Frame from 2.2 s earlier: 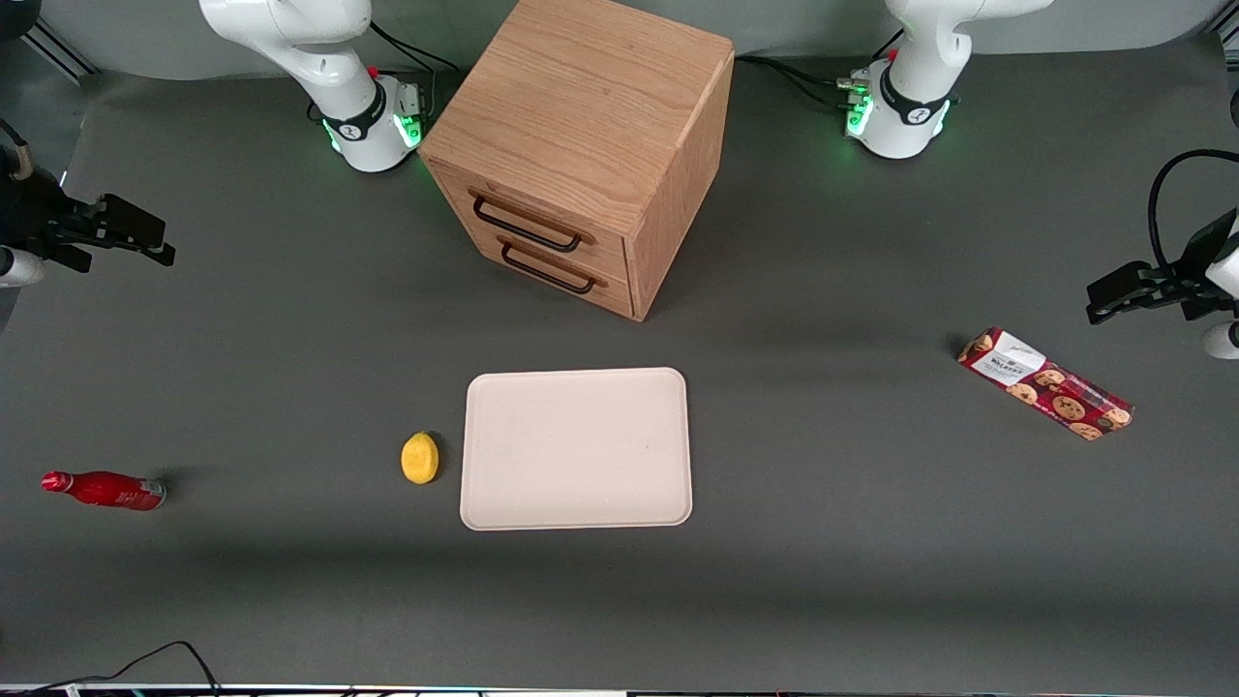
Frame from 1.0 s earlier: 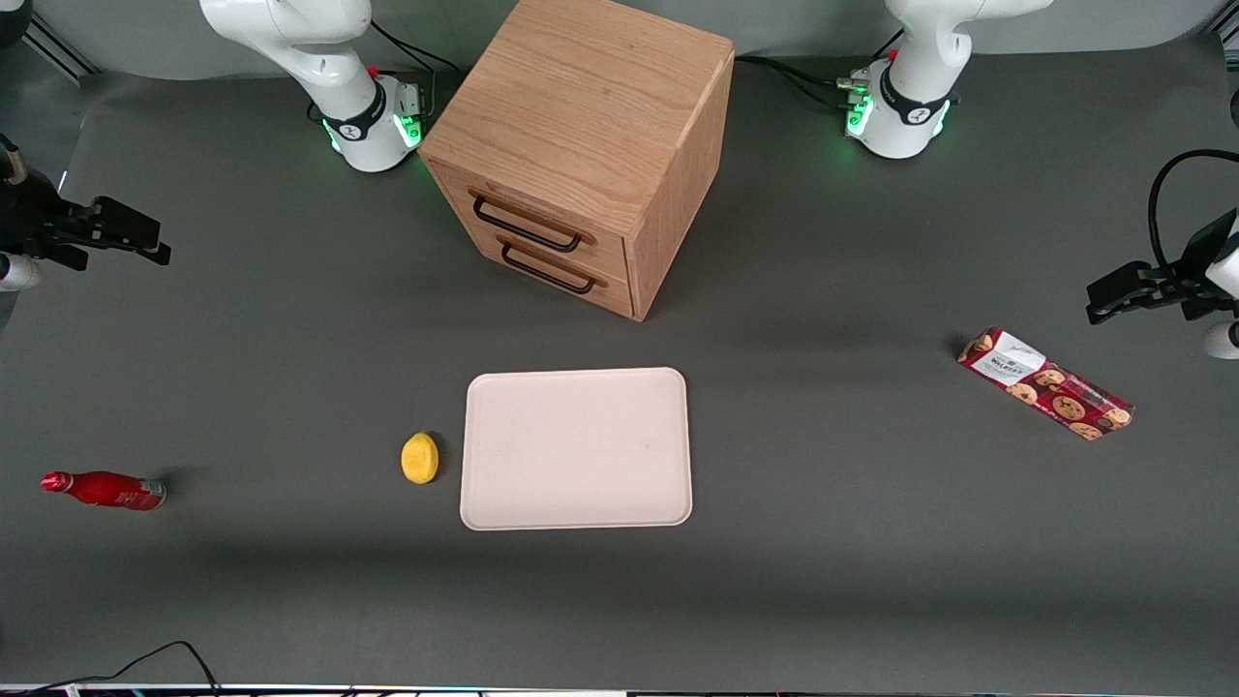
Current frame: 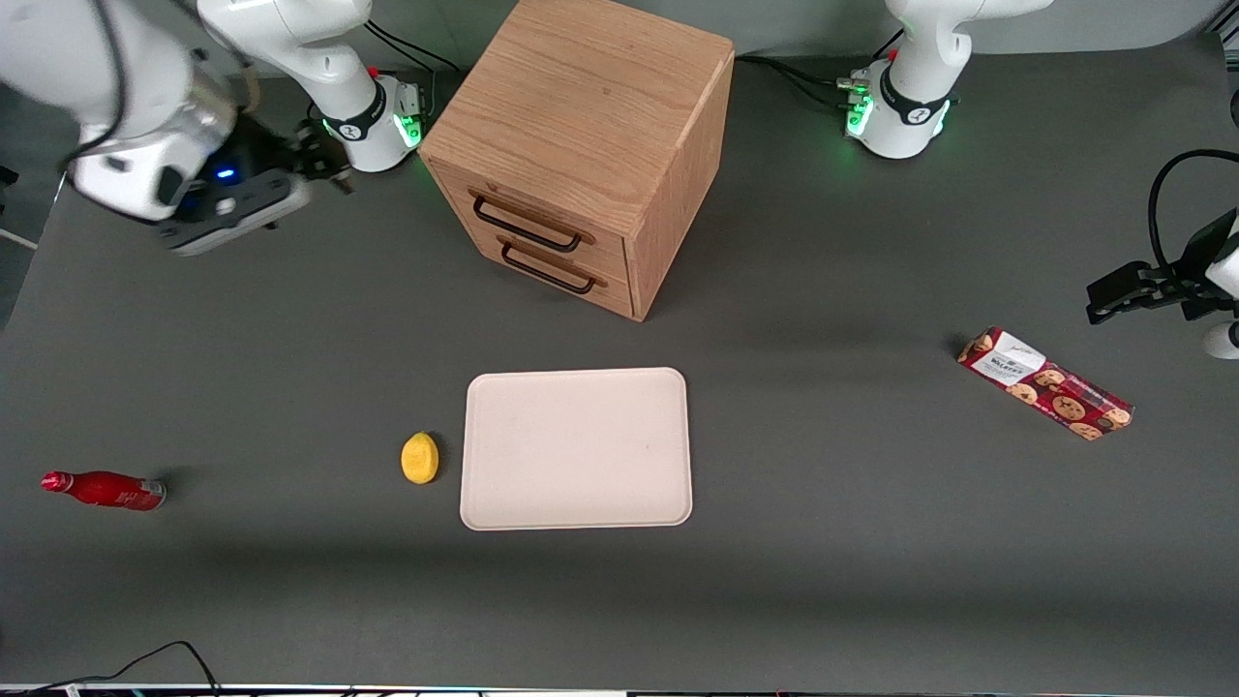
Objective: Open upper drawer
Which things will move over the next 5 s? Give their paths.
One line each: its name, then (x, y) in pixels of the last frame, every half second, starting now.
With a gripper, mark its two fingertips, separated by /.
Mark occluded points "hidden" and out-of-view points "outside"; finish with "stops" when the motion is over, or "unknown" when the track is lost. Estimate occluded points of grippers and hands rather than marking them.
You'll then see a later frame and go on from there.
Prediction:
gripper: (274, 221)/(344, 189) (381, 206)/(443, 164) (424, 215)/(481, 171) (465, 221)/(512, 174) (478, 265)/(522, 219) (484, 269)/(522, 223) (487, 272)/(522, 226) (494, 268)/(529, 223) (496, 270)/(530, 225) (501, 278)/(535, 233) (491, 303)/(527, 259)

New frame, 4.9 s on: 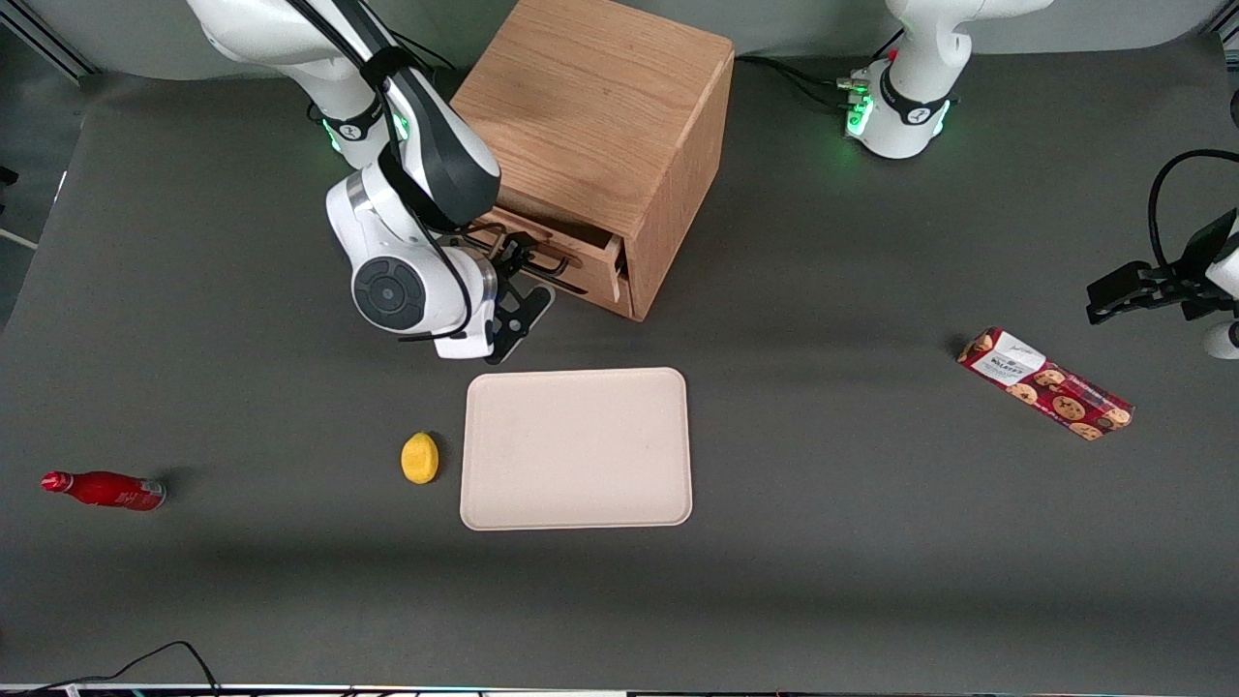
upper wooden drawer with black handle: (556, 178) (546, 195) (538, 208) (529, 226) (519, 242) (511, 256) (504, 269) (500, 276) (497, 281) (494, 285) (491, 291)
gripper: (493, 300)/(528, 256) (483, 317)/(516, 272) (465, 330)/(499, 286) (453, 353)/(487, 309) (441, 374)/(476, 330) (431, 390)/(467, 346) (421, 404)/(456, 361) (414, 410)/(450, 367) (404, 415)/(440, 372) (387, 413)/(425, 365) (343, 385)/(388, 328)

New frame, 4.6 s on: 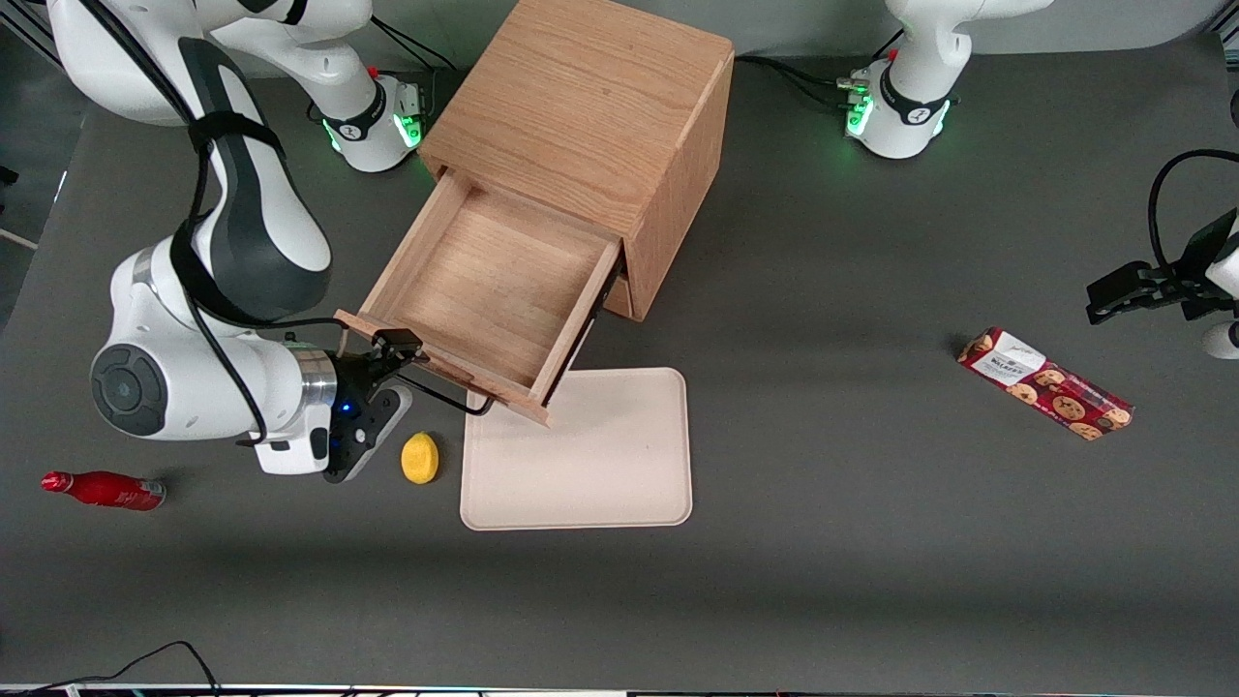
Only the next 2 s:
gripper: (385, 408)/(423, 358) (313, 362)/(364, 306) (249, 313)/(316, 280) (176, 303)/(247, 282) (135, 292)/(207, 276)

